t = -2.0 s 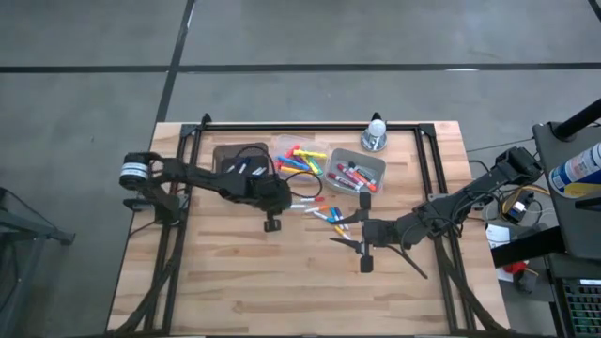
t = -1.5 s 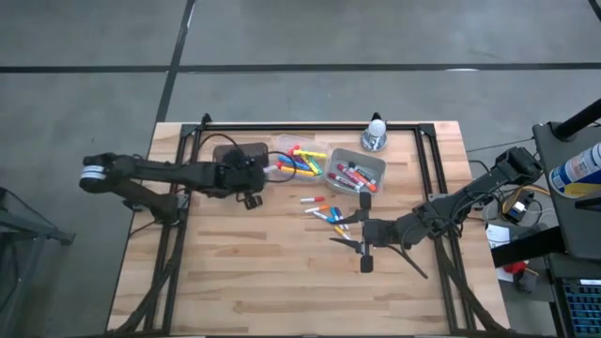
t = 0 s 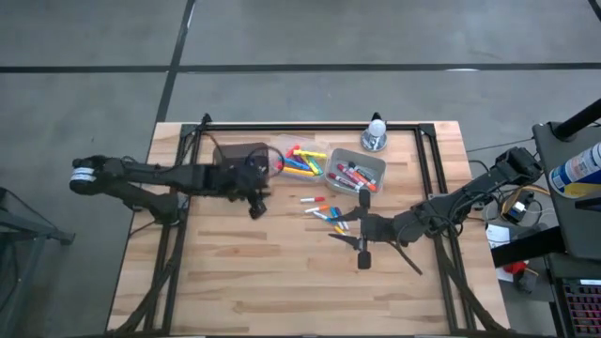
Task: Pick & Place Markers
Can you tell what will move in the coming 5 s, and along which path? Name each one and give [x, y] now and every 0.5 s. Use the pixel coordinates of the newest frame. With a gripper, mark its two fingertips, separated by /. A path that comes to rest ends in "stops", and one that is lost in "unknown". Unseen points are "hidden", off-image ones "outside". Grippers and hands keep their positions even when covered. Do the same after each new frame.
white marker with yellow cap: [343, 234] [343, 234] [343, 234] [343, 234] [343, 235] [324, 235] [300, 222] [287, 223] [284, 223] stops
robot's left gripper: [268, 185]/[271, 192] [279, 231]/[278, 239] [277, 240]/[275, 248] [276, 242]/[275, 250] [276, 241]/[275, 250] [275, 242]/[274, 251] [268, 243]/[265, 251] [273, 222]/[273, 230] [274, 220]/[274, 228] [275, 214]/[275, 223] [275, 213]/[275, 222]
robot's right gripper: [328, 234]/[329, 221] [338, 237]/[340, 226] [339, 243]/[343, 234] [344, 239]/[349, 231] [347, 242]/[350, 237] [333, 245]/[333, 244] [305, 226]/[305, 224] [292, 225]/[292, 224] [287, 225]/[288, 224] [285, 223]/[285, 222] [284, 220]/[284, 219]

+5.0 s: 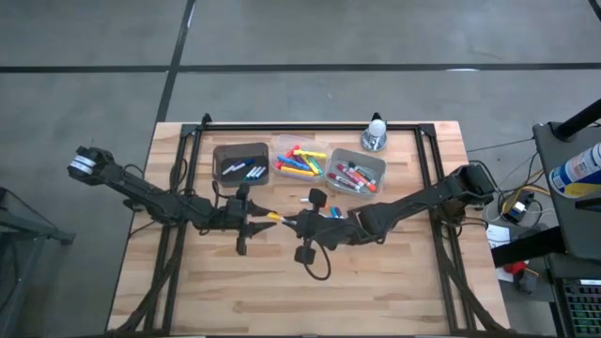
white marker with yellow cap: [281, 219] [280, 218] [271, 201] [263, 188] [258, 182] [252, 176] stops
robot's left gripper: [275, 213]/[275, 222] [275, 215]/[275, 217] [272, 205]/[272, 207] [252, 175]/[253, 176] [243, 163]/[244, 165] [239, 163]/[241, 165] [238, 160]/[244, 165] [240, 159]/[246, 165] [247, 162]/[253, 168] [262, 183]/[265, 191] [268, 209]/[268, 219]
robot's right gripper: [284, 220]/[284, 219] [282, 218]/[283, 217] [286, 227]/[289, 215] [296, 230]/[300, 218] [305, 232]/[308, 221] [305, 232]/[308, 221] [305, 232]/[308, 221] [306, 232]/[309, 221] [308, 233]/[310, 222] [318, 230]/[322, 220] [322, 230]/[325, 221]

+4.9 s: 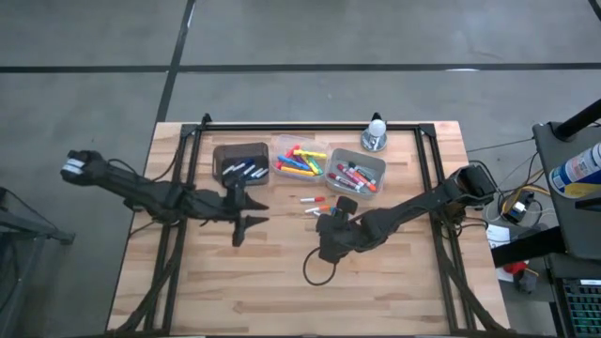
white marker with turquoise cap: [325, 218] [325, 218] [325, 218] [325, 218] [325, 218] [325, 218] [325, 218] [324, 219] [320, 221] [316, 225] [312, 226]
robot's right gripper: [322, 230]/[325, 221] [322, 229]/[325, 221] [322, 230]/[325, 222] [322, 229]/[325, 223] [327, 232]/[329, 226] [321, 225]/[323, 220] [323, 219]/[325, 214] [322, 221]/[324, 216] [320, 227]/[320, 225] [315, 230]/[315, 229] [308, 231]/[309, 229]

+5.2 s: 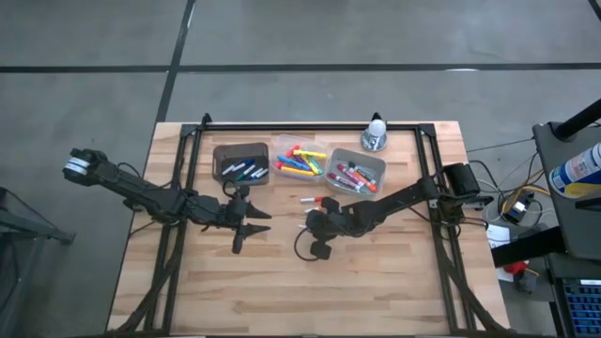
white marker with turquoise cap: [311, 226] [310, 226] [302, 225] [291, 220] [287, 214] [283, 216] [280, 218] [279, 217] [278, 215] [277, 213] [266, 183]
robot's left gripper: [270, 217]/[270, 227] [270, 218]/[270, 227] [271, 213]/[271, 223] [255, 187]/[257, 197] [247, 182]/[250, 191] [259, 204]/[258, 214] [267, 211]/[265, 222] [273, 210]/[272, 221] [273, 211]/[272, 221] [273, 211]/[273, 213] [263, 187]/[264, 188]
robot's right gripper: [308, 231]/[309, 229] [308, 231]/[309, 229] [300, 229]/[301, 227] [291, 225]/[291, 223] [288, 217]/[288, 215] [284, 214]/[284, 211] [282, 221]/[282, 218] [280, 219]/[280, 217] [280, 216]/[280, 213] [279, 215]/[280, 212] [293, 215]/[295, 204]

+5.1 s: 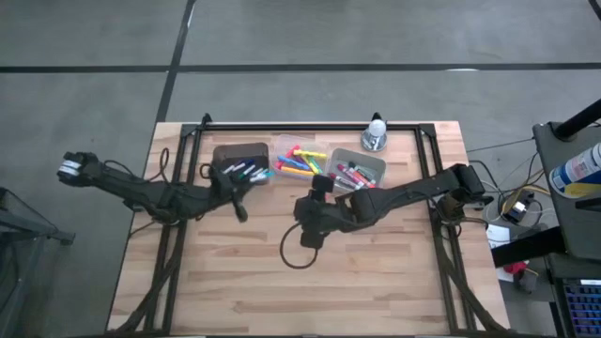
white marker with turquoise cap: [263, 176] [252, 166] [246, 164] [247, 171] stops
robot's left gripper: [257, 178]/[257, 179] [244, 160]/[246, 161] [240, 158]/[243, 160] [242, 155]/[248, 159] [261, 166]/[264, 173] [265, 204]/[262, 214] [263, 213]/[260, 224] stops
robot's right gripper: [297, 215]/[300, 203] [302, 220]/[305, 207] [302, 220]/[305, 207] [302, 220]/[305, 207] [307, 219]/[310, 206] [326, 225]/[329, 214] [334, 224]/[341, 216] [335, 226]/[340, 220] [336, 227]/[340, 223] [330, 231]/[330, 230] [306, 231]/[307, 230]

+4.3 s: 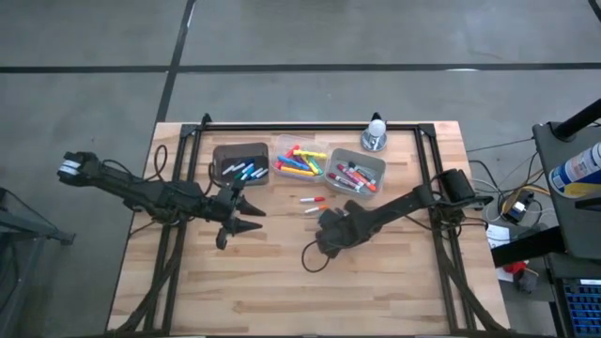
white marker with purple cap: [345, 217] [345, 217] [345, 217] [345, 217] hidden hidden hidden hidden hidden [308, 228] [295, 227]
robot's right gripper: [333, 228]/[334, 228] [316, 233]/[317, 232] [299, 220]/[300, 219] [289, 221]/[289, 221] [321, 223]/[321, 222] [337, 223]/[342, 213] [346, 218]/[349, 210] [344, 225]/[347, 220] [337, 233]/[337, 232] [316, 236]/[316, 235] [298, 231]/[298, 230]

